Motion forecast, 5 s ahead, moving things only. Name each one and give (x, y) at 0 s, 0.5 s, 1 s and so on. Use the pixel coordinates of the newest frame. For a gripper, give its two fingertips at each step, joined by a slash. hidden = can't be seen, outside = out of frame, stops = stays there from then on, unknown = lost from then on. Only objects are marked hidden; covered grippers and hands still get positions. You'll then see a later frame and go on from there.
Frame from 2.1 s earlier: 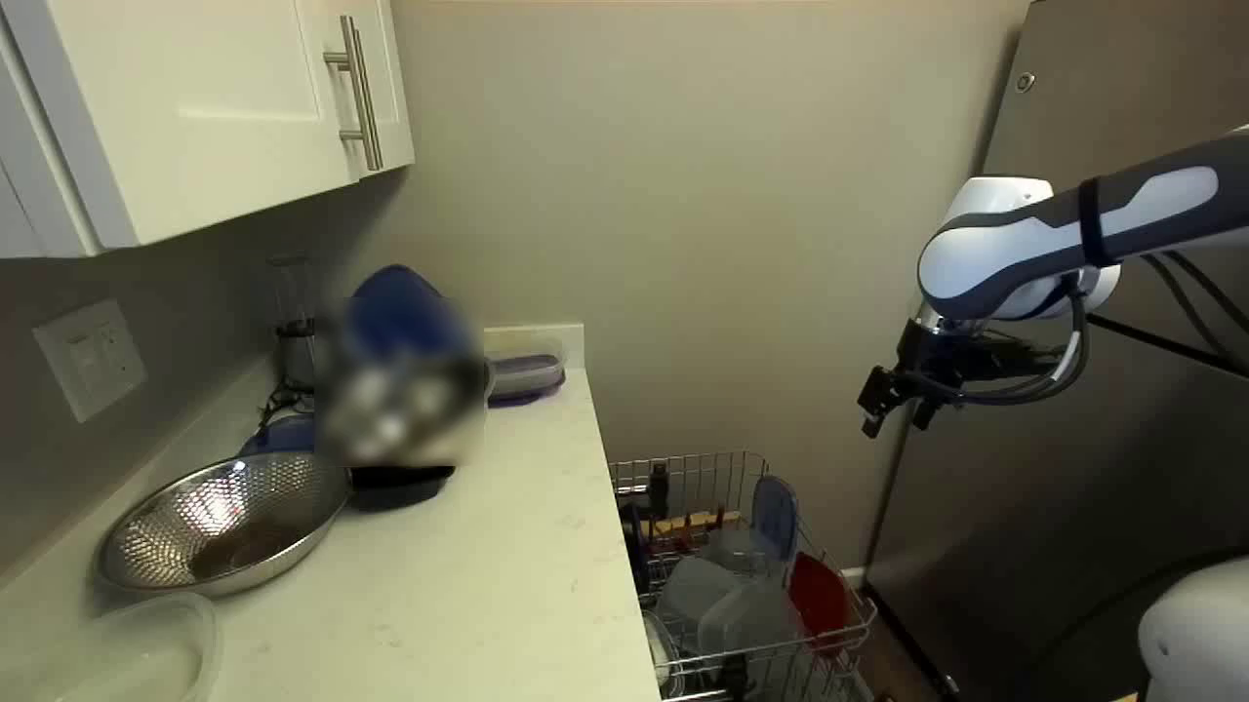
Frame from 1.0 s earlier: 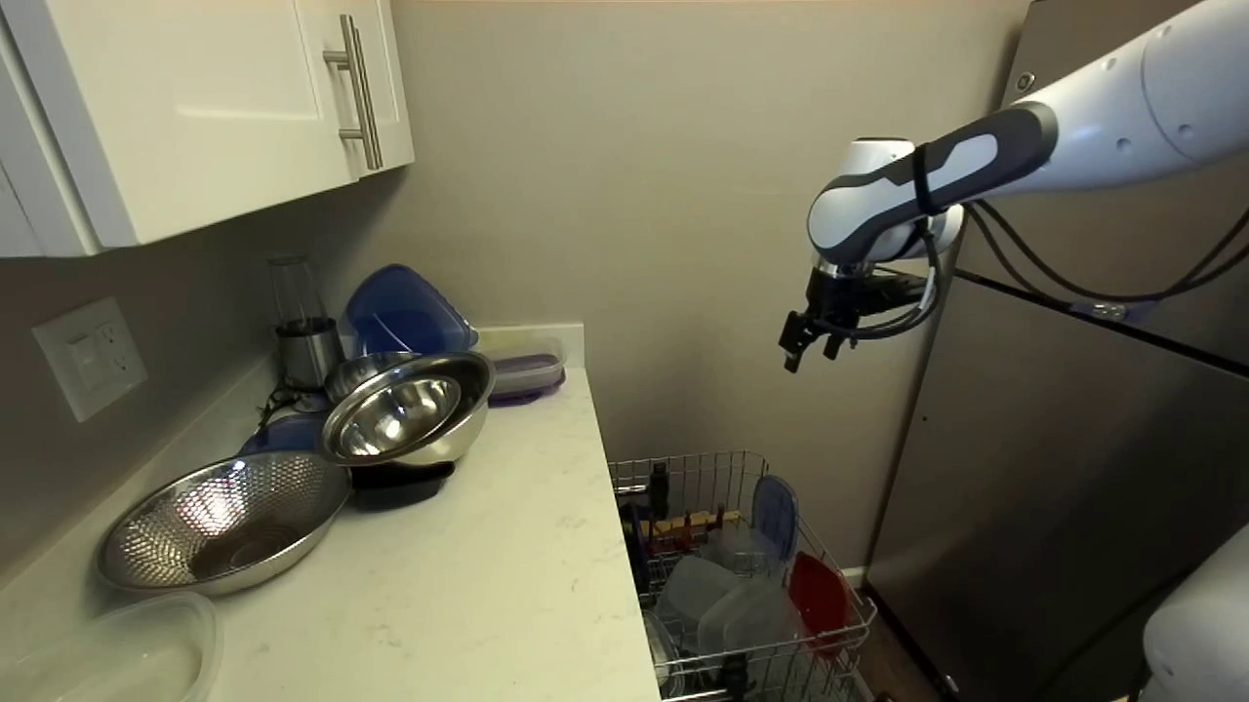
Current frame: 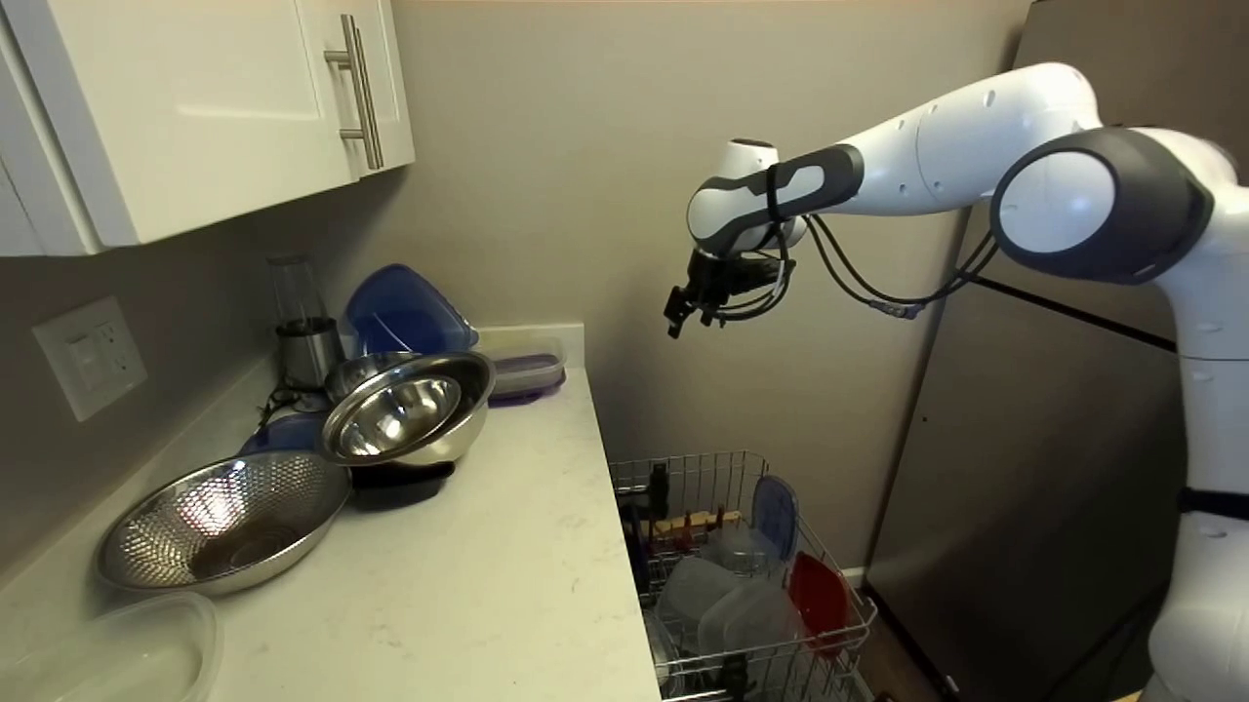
gripper: (705, 324)/(675, 336) (652, 324)/(622, 334) (613, 334)/(583, 344) (611, 332)/(580, 343) (606, 336)/(577, 346) (591, 355)/(569, 363) (583, 366)/(560, 375) (576, 361)/(543, 367) (592, 354)/(555, 359) stops

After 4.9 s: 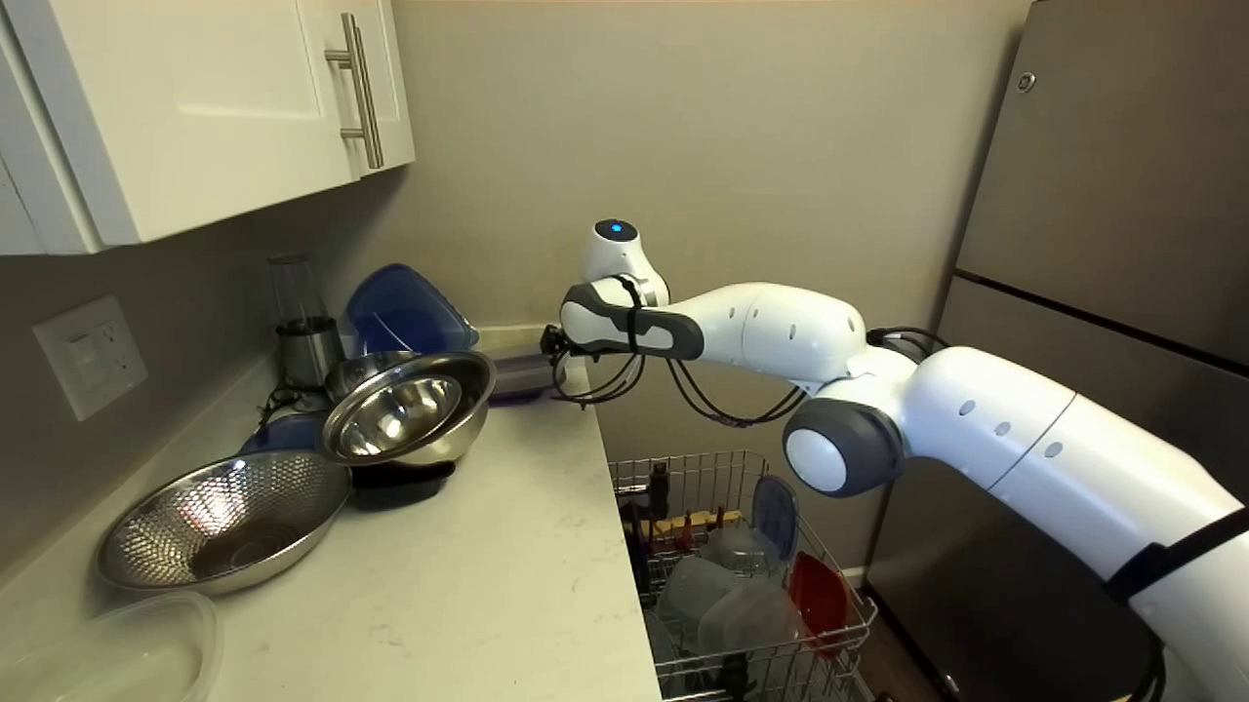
gripper: (594, 359)/(554, 362) (596, 364)/(556, 365) (598, 359)/(557, 358) (603, 365)/(563, 364) (596, 383)/(556, 384) (596, 378)/(556, 380) (601, 362)/(563, 362) (583, 373)/(554, 377) (569, 380)/(559, 381) (566, 378)/(563, 379) (583, 348)/(579, 349)

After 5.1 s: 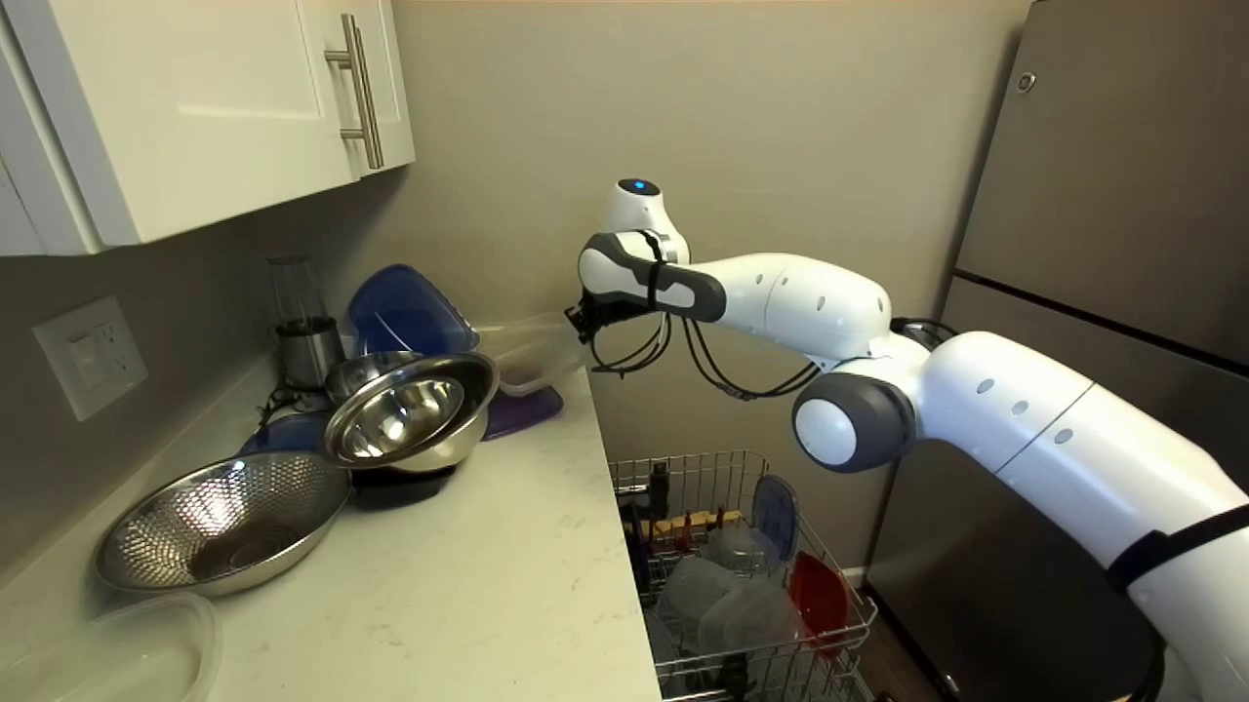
clear plastic container: (533, 355) (574, 317) (632, 330) (649, 373) (655, 431) (682, 446) (706, 467) (724, 500) (740, 521) (753, 534) (743, 554)
gripper: (589, 338)/(585, 339) (629, 291)/(626, 293) (674, 298)/(671, 300) (686, 336)/(684, 338) (679, 398)/(678, 401) (702, 403)/(702, 405) (708, 415)/(709, 417) (720, 459)/(721, 461) (732, 470)/(733, 472) (747, 487)/(748, 489) (749, 510)/(749, 512)

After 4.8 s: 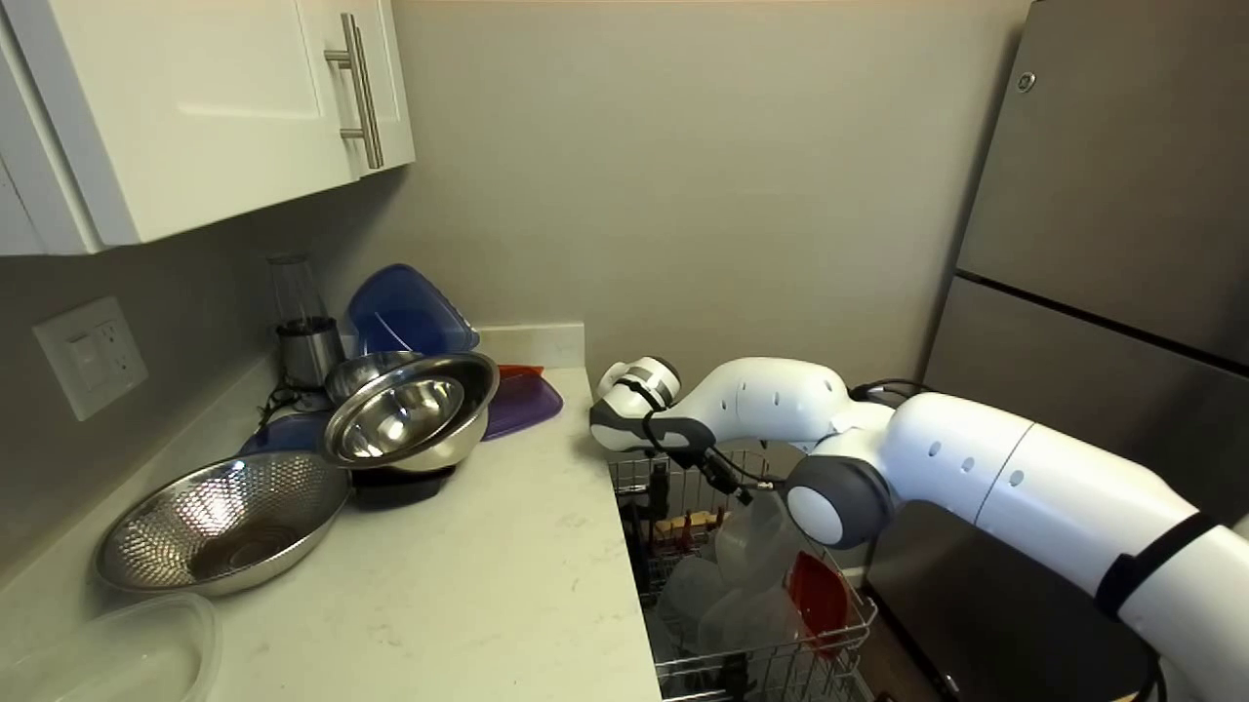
clear plastic container: (757, 544) (723, 570) (689, 592) (661, 586) (635, 583) (631, 586) (641, 600) (647, 612) (654, 624) stops
gripper: (751, 498)/(751, 500) (741, 529)/(740, 530) (710, 558)/(709, 559) (683, 547)/(681, 547) (670, 557)/(668, 557) (672, 580)/(664, 580) (682, 583)/(658, 584) (693, 589)/(659, 587) (693, 599)/(660, 594) (696, 550)/(667, 551) (712, 449)/(691, 458)

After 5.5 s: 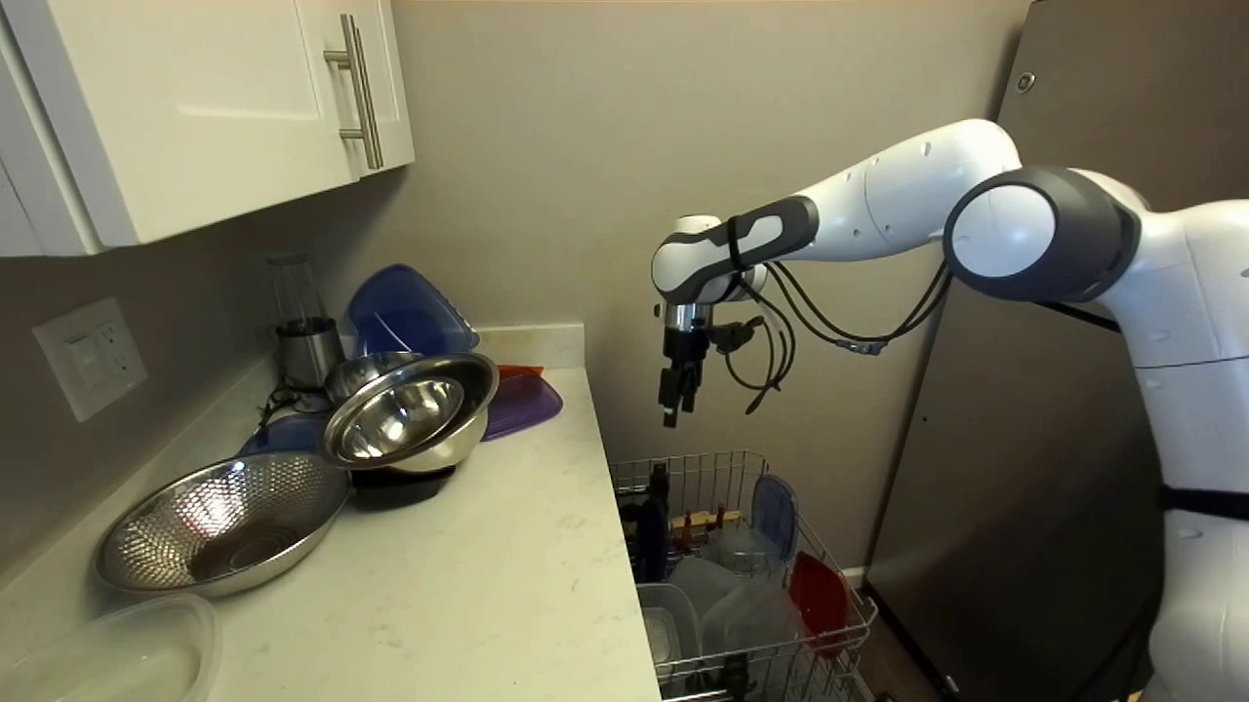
gripper: (688, 412)/(671, 426) (666, 473)/(641, 492) (721, 510)/(687, 532) (764, 501)/(730, 525) (765, 500)/(732, 523) (754, 508)/(724, 535) (733, 551)/(703, 578) (720, 563)/(688, 591) (703, 569)/(670, 595) (689, 573)/(657, 596) (678, 593)/(662, 605)

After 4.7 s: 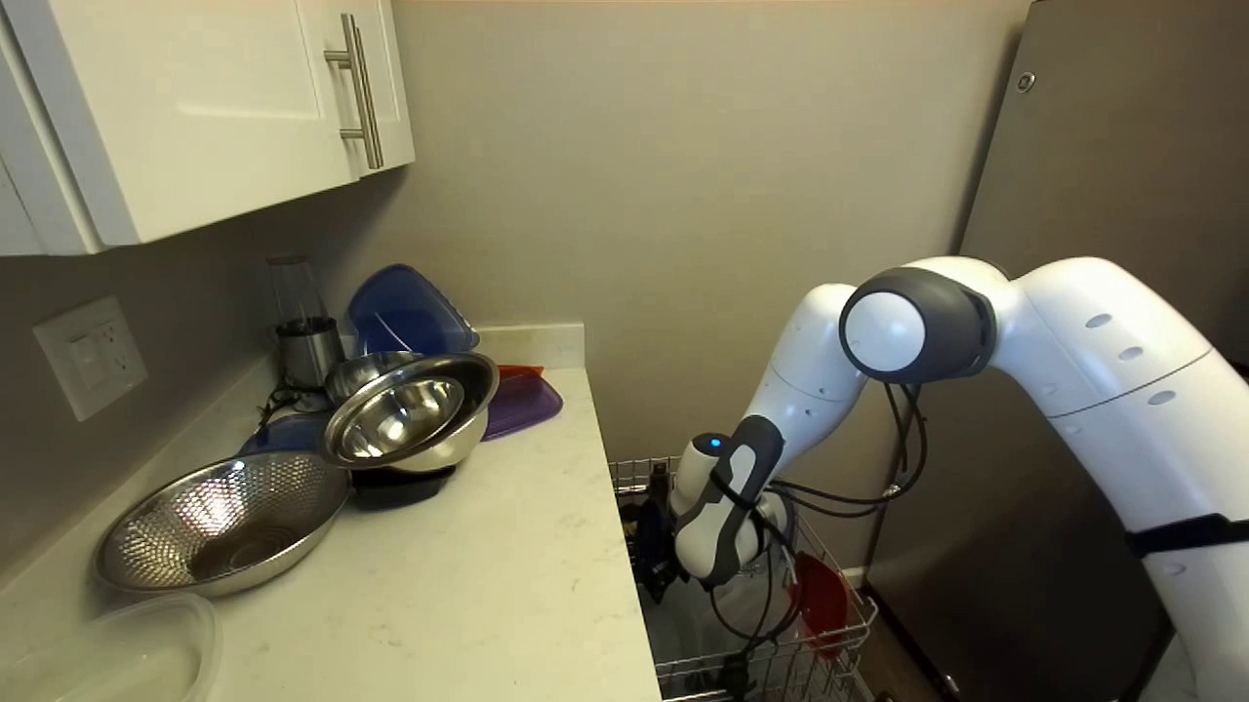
clear plastic container: (654, 626) (654, 626) (663, 617) (686, 601) (691, 572) (684, 509) (686, 470) (702, 493) (718, 516) (726, 522) (731, 520)
gripper: (683, 580)/(657, 599) (680, 599)/(669, 606) (690, 610)/(688, 611) (727, 600)/(725, 601) (739, 582)/(737, 582) (721, 508)/(719, 508) (750, 470)/(747, 470) (791, 497)/(788, 498) (795, 519)/(793, 520) (813, 497)/(811, 499) (802, 473)/(799, 474)

